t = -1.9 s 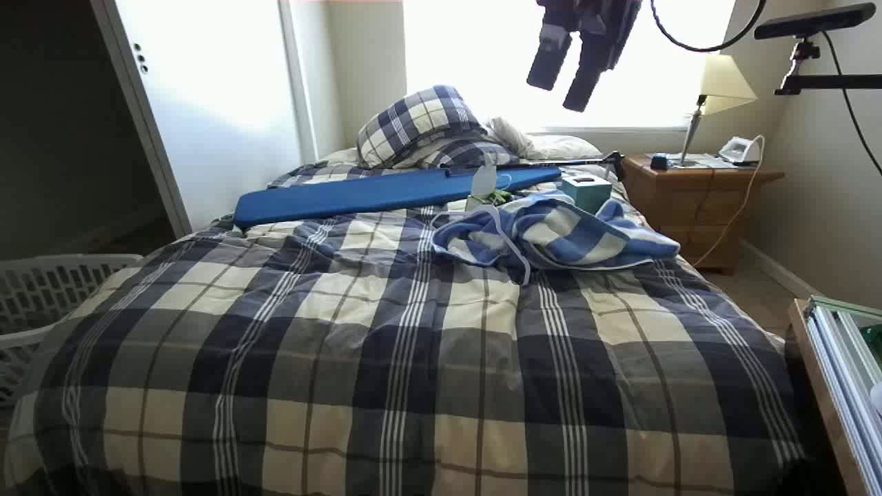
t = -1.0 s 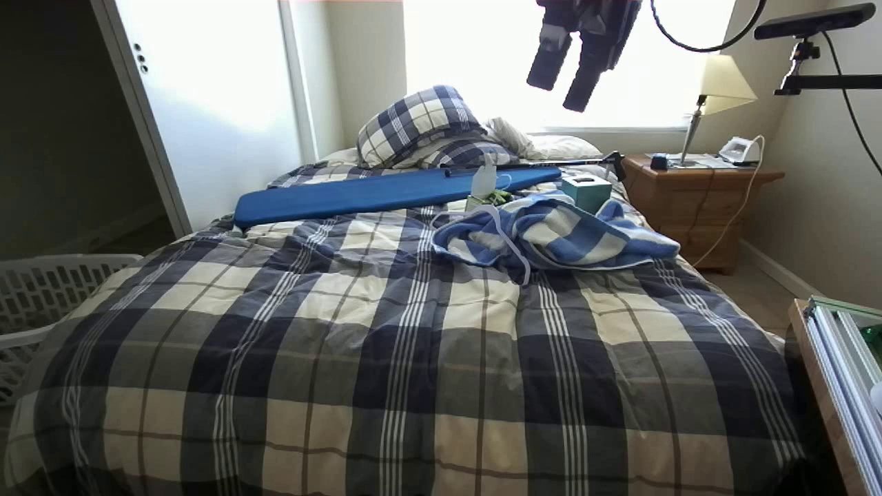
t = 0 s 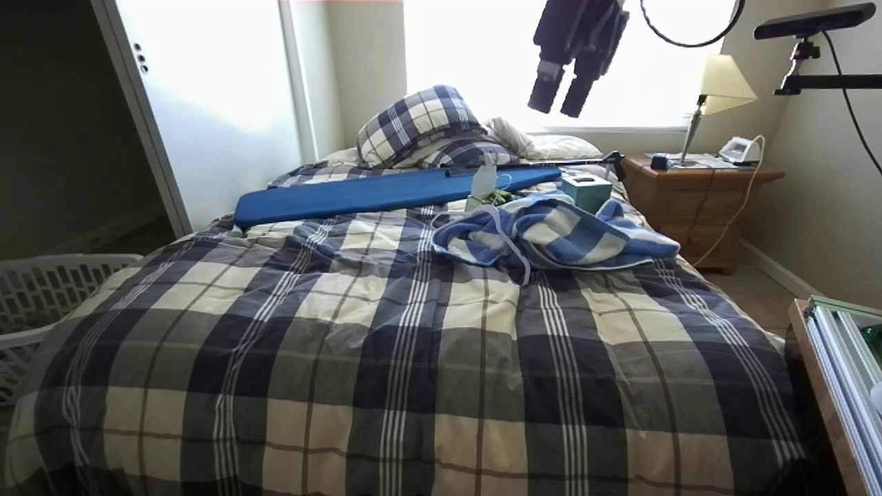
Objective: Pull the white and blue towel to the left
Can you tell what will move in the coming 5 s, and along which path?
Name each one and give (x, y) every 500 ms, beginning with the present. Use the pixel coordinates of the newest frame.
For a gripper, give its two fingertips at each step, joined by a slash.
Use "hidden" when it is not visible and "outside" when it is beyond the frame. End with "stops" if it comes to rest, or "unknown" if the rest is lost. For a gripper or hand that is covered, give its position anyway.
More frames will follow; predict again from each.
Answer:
gripper: (568, 117)/(539, 114) (568, 192)/(551, 211) (527, 230)/(522, 257) (527, 229)/(522, 256) (522, 233)/(522, 260) (488, 259)/(501, 282) (471, 269)/(490, 290) (475, 270)/(494, 290) (487, 260)/(502, 282) (491, 250)/(500, 275) (487, 258)/(492, 283)

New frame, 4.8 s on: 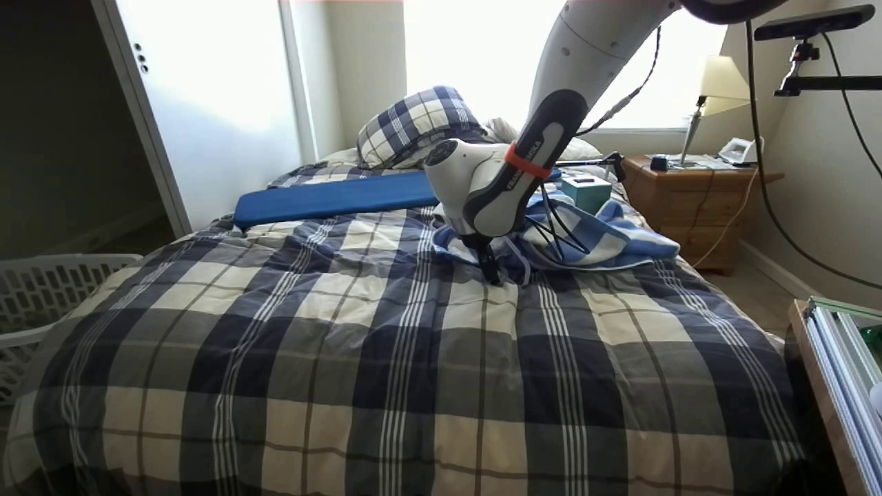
gripper: (489, 255)/(495, 282) (487, 261)/(490, 279) (483, 266)/(483, 269) (477, 268)/(478, 269) (468, 266)/(468, 268) (468, 265)/(468, 267) (455, 257)/(456, 272) (455, 246)/(456, 269) (461, 249)/(461, 261) (462, 255)/(462, 256) (428, 253)/(428, 254)

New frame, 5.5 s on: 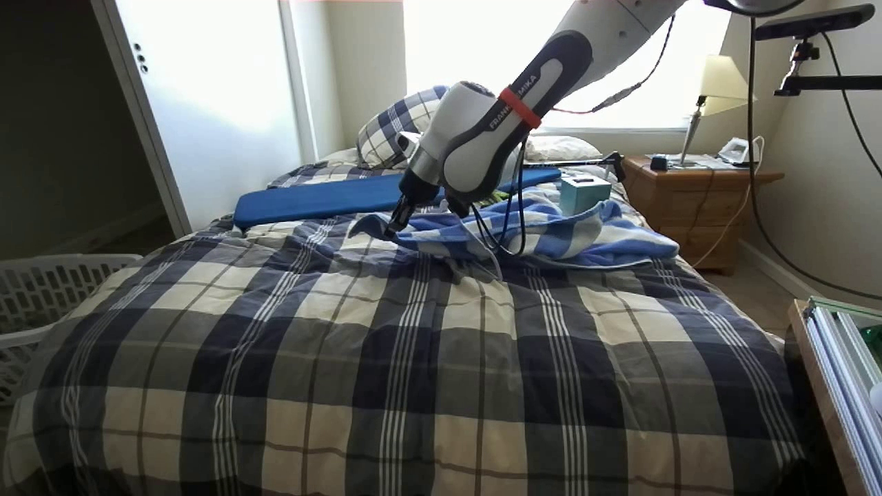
white and blue striped towel: (522, 234) (513, 232) (511, 230) (508, 228) (500, 214) (506, 207) (510, 205) (511, 205) (513, 205) (510, 203) (504, 196)
gripper: (387, 236)/(387, 237) (375, 218)/(375, 219) (378, 213)/(378, 214) (367, 192)/(367, 192) (354, 134)/(353, 134) (386, 96)/(385, 97) (422, 85)/(420, 85) (405, 71)/(404, 72) (409, 74)/(408, 75) (395, 60)/(394, 60) (386, 33)/(384, 33)

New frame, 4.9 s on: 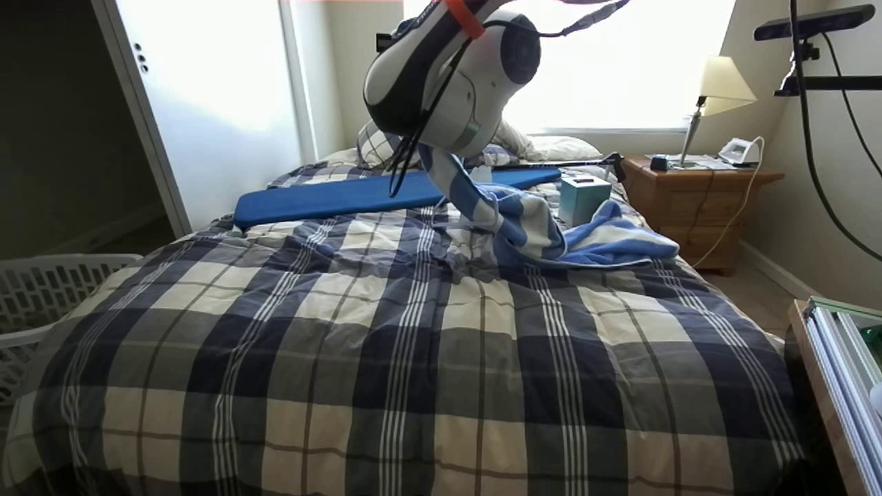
white and blue striped towel: (506, 198) (498, 189) (479, 189) (466, 199) (467, 208) (464, 206) (459, 212) (453, 224) (449, 229) (449, 234) (450, 239)
green patterned tissue box: (484, 207) (477, 209) hidden hidden hidden hidden hidden hidden hidden hidden (441, 215)
gripper: (387, 42)/(385, 42) outside outside outside (379, 46)/(377, 45) outside (337, 24)/(336, 24) (314, 86)/(312, 86) (303, 116)/(285, 115) (304, 133)/(264, 127) (328, 149)/(288, 153)

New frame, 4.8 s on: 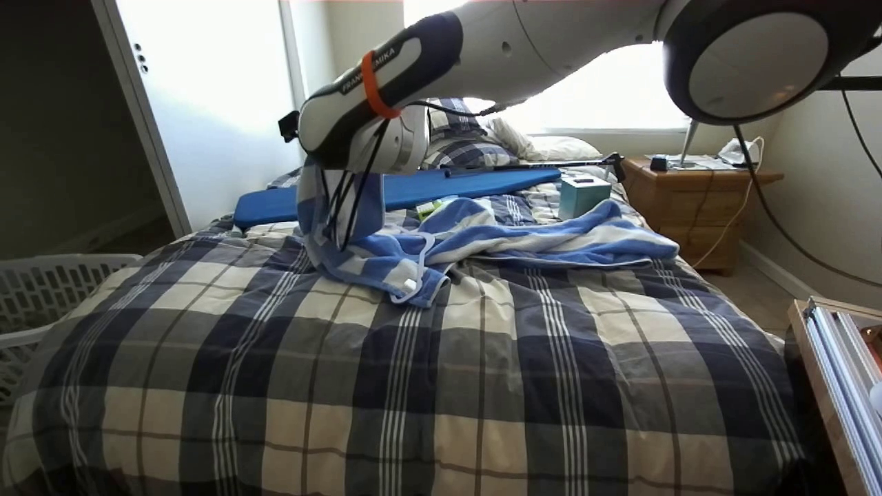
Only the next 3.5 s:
white and blue striped towel: (449, 237) (450, 243) (451, 250) stops
gripper: (324, 138)/(283, 136) (317, 178)/(275, 189) (350, 195)/(308, 212) (366, 151)/(316, 154) (398, 111)/(354, 113) (448, 120)/(409, 123) (508, 142)/(471, 147) (517, 144)/(480, 150)

